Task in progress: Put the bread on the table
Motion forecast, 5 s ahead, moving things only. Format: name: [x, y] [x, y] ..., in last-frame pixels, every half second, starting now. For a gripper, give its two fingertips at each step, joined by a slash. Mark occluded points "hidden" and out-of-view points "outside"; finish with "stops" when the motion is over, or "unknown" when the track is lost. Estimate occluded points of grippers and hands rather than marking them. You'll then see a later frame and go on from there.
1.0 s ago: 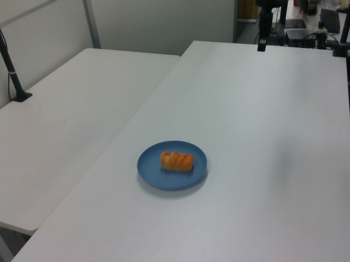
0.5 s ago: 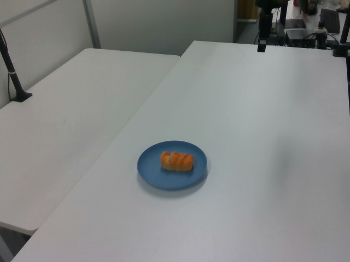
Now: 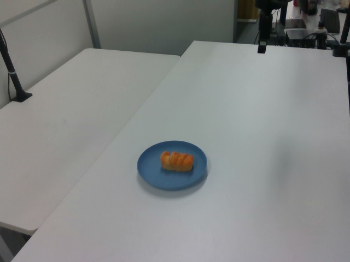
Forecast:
golden bread roll: [177, 162] [177, 162] [177, 162] [177, 162] [177, 162] [177, 162] [177, 162] [177, 161] [177, 160] [176, 147] [201, 90]
gripper: [261, 45]/[261, 54] [257, 55]/[258, 64] [237, 64]/[235, 74] [209, 90]/[205, 101] [194, 122]/[188, 135] [184, 140]/[179, 154] [182, 151]/[177, 166] [181, 153]/[177, 167] [180, 160]/[178, 165] [178, 148]/[177, 152] [203, 90]/[201, 94]

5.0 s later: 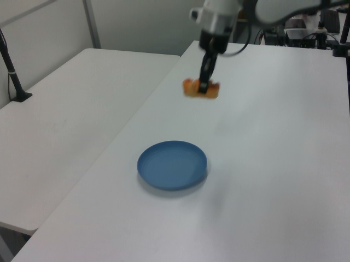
golden bread roll: [201, 89] [247, 54] [276, 62] [285, 89] [281, 108] [283, 113] stops
gripper: [204, 89]/[202, 93] [254, 49]/[253, 52] [279, 60]/[280, 63] [287, 90]/[287, 93] [283, 107]/[283, 111] [284, 111]/[284, 117] [284, 86]/[282, 96] [273, 45]/[264, 53] [271, 31]/[264, 37] [258, 40]/[253, 49] [256, 40]/[252, 49]

